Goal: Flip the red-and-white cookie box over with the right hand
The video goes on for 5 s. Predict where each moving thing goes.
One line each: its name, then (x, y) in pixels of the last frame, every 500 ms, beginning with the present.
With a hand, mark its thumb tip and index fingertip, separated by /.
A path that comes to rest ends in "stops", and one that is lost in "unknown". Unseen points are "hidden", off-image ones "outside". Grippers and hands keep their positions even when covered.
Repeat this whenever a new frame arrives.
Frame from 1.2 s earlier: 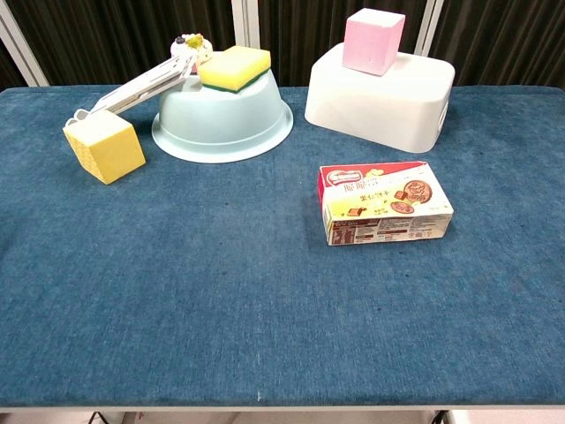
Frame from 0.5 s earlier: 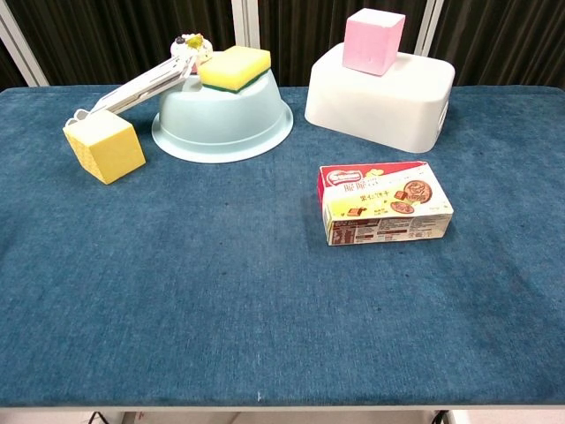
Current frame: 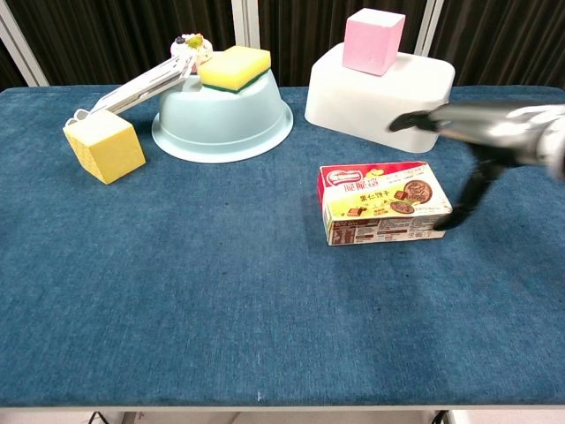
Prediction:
red-and-white cookie box: (384, 203) (384, 203) (382, 200) (367, 153) (358, 130) (353, 155) (346, 169) (342, 169) (347, 169) (346, 169) (341, 157)
right robot hand: (436, 227)/(390, 128) (358, 235)/(324, 150) (347, 231)/(326, 161) (339, 158)/(343, 90) (343, 117)/(361, 54) (345, 152)/(357, 81) (367, 174)/(364, 78) (394, 161)/(375, 46) (371, 151)/(339, 48) (344, 171)/(312, 90) (336, 163)/(315, 97)

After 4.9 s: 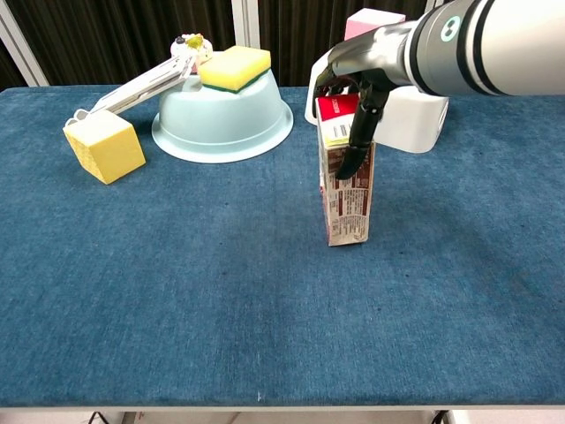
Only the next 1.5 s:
red-and-white cookie box: (346, 169) (320, 111) (323, 141) (330, 185)
right robot hand: (339, 177)/(315, 112) (326, 110)/(313, 38) (343, 143)/(335, 81) (375, 198)/(366, 120)

